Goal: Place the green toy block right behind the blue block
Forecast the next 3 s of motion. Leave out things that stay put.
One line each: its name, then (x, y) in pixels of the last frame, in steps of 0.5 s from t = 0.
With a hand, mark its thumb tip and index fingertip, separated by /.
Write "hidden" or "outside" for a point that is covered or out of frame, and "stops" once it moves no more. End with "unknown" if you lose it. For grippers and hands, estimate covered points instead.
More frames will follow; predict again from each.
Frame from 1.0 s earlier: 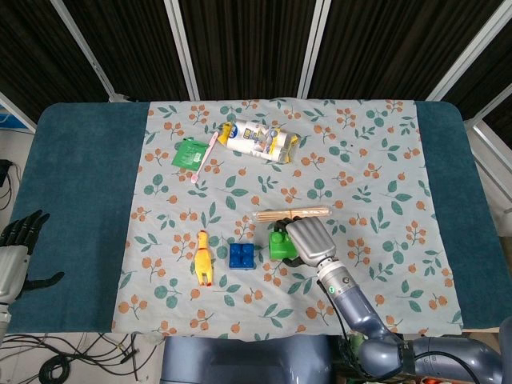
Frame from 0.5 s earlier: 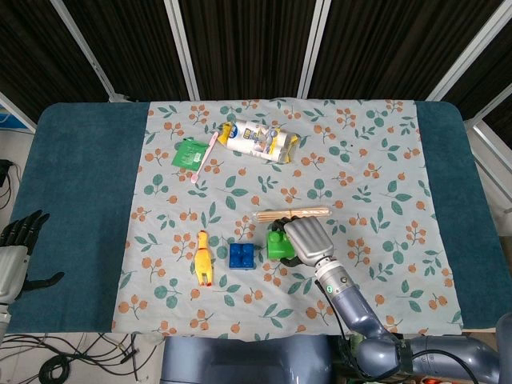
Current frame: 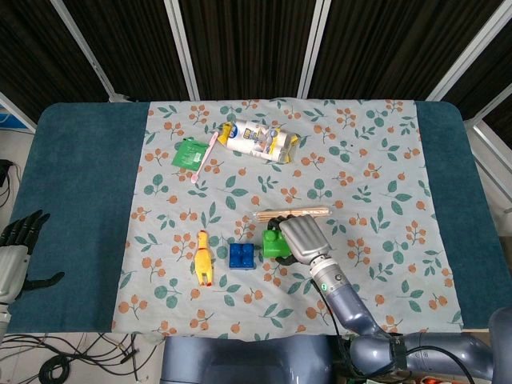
green toy block: (276, 244) (254, 244) (251, 240) (250, 242) (249, 246) (251, 244) (252, 242)
right robot hand: (277, 259)/(270, 228) (255, 259)/(248, 229) (254, 256)/(246, 225) (253, 259)/(244, 227) (253, 263)/(243, 231) (258, 261)/(245, 224) (266, 258)/(246, 205)

